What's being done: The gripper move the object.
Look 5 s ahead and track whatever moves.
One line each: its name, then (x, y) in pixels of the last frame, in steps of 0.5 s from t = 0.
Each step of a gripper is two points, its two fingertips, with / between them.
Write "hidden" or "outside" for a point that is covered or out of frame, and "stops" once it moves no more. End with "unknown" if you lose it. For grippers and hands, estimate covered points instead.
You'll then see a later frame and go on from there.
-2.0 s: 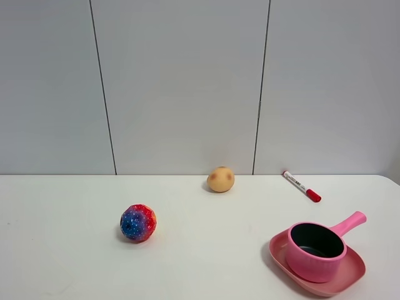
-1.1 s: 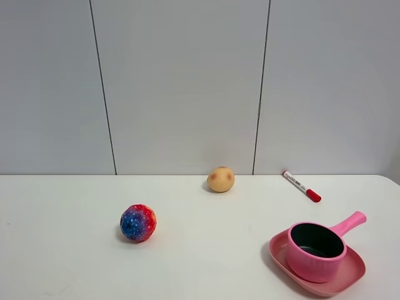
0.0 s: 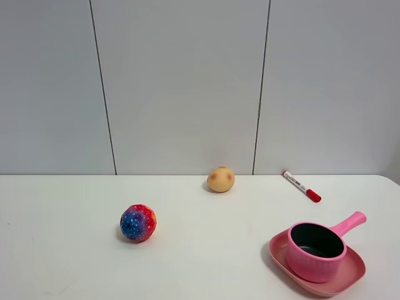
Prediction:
black robot gripper: outside outside outside (286, 165)/(334, 146) (308, 167)/(359, 145) (335, 190)/(398, 191) (331, 197)/(398, 215) (325, 204)/(396, 238) (317, 208)/(381, 244) (316, 209)/(374, 242) (318, 215)/(364, 242)

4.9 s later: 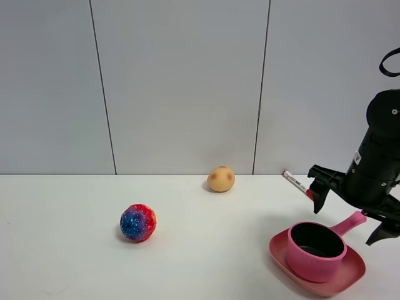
pink saucepan: (320, 249) (324, 252) (292, 151) (238, 131) (206, 134) (204, 173) (202, 196) (200, 210) stops
black robot gripper: (316, 213)/(367, 244) (333, 223)/(348, 232) (305, 126)/(315, 134) (230, 104)/(242, 105) (182, 111)/(193, 106) (173, 159)/(182, 151) (168, 186)/(176, 177) (165, 201)/(175, 191) (156, 201)/(182, 177) (171, 80)/(208, 60) outside

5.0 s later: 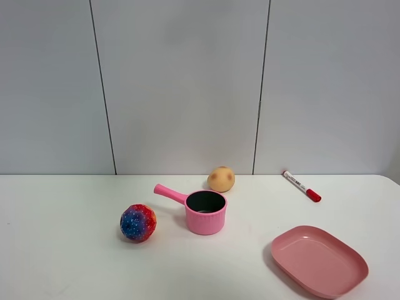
black robot gripper: outside (251, 62)/(301, 39) (326, 141)/(399, 120) outside outside outside outside outside outside outside outside

